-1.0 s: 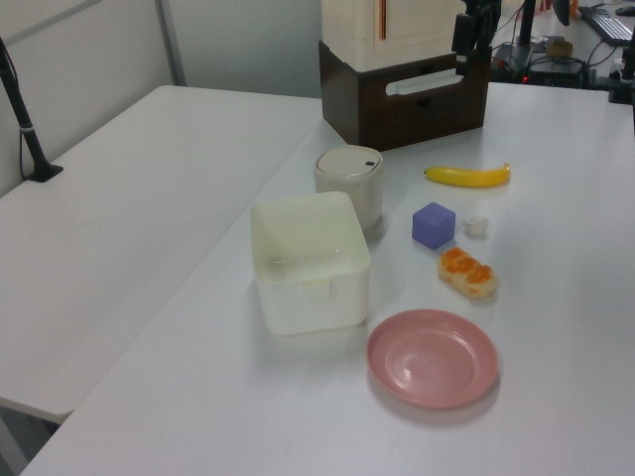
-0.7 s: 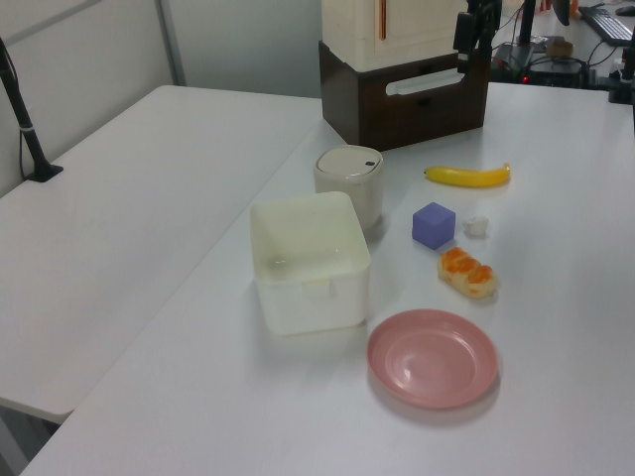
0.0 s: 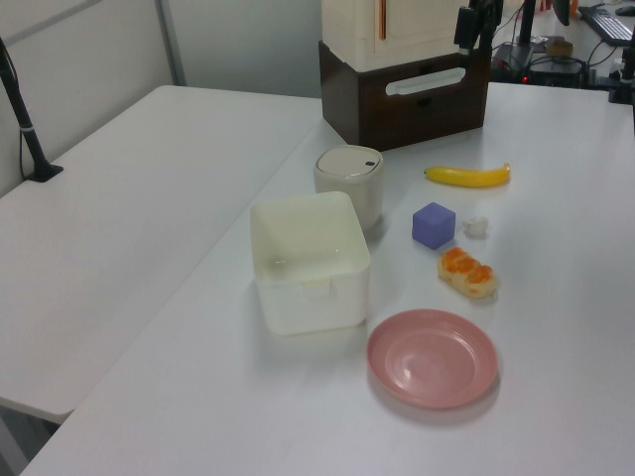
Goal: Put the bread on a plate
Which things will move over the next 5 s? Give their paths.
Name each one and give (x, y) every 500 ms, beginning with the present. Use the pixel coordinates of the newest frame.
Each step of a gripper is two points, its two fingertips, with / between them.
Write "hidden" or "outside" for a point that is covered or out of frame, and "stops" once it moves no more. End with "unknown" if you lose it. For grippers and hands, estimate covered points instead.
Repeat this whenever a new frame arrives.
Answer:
orange-topped bread roll: (467, 273) (467, 273) (467, 273) (467, 273) (467, 273) (467, 273) (467, 273) (467, 273) (466, 271) (459, 256) (442, 269)
gripper: (484, 53)/(465, 68) (484, 53)/(465, 68) (480, 63)/(463, 78) (474, 83)/(459, 99) (477, 121)/(458, 137) (492, 180)/(472, 200) (485, 221)/(463, 245) (486, 226)/(464, 249) (479, 253)/(459, 279) (461, 254)/(455, 263) (445, 265)/(436, 276)

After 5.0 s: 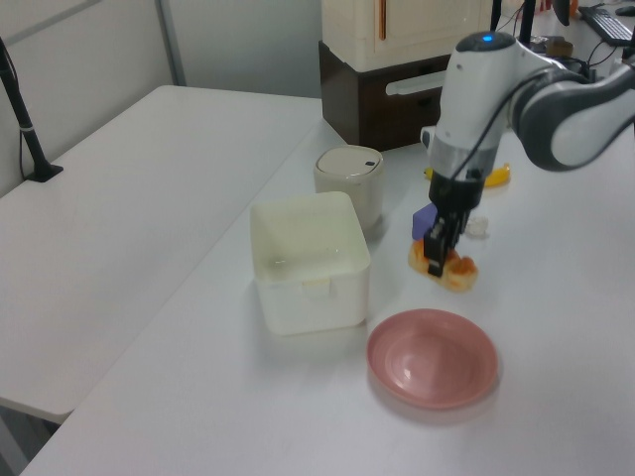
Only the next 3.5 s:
orange-topped bread roll: (443, 266) (439, 343) (425, 346) stops
gripper: (444, 261)/(435, 273) (451, 310)/(430, 335) (462, 276)/(437, 309) (487, 153)/(472, 181) (503, 57)/(492, 78) (497, 59)/(481, 78) (484, 71)/(467, 90) (483, 72)/(467, 91)

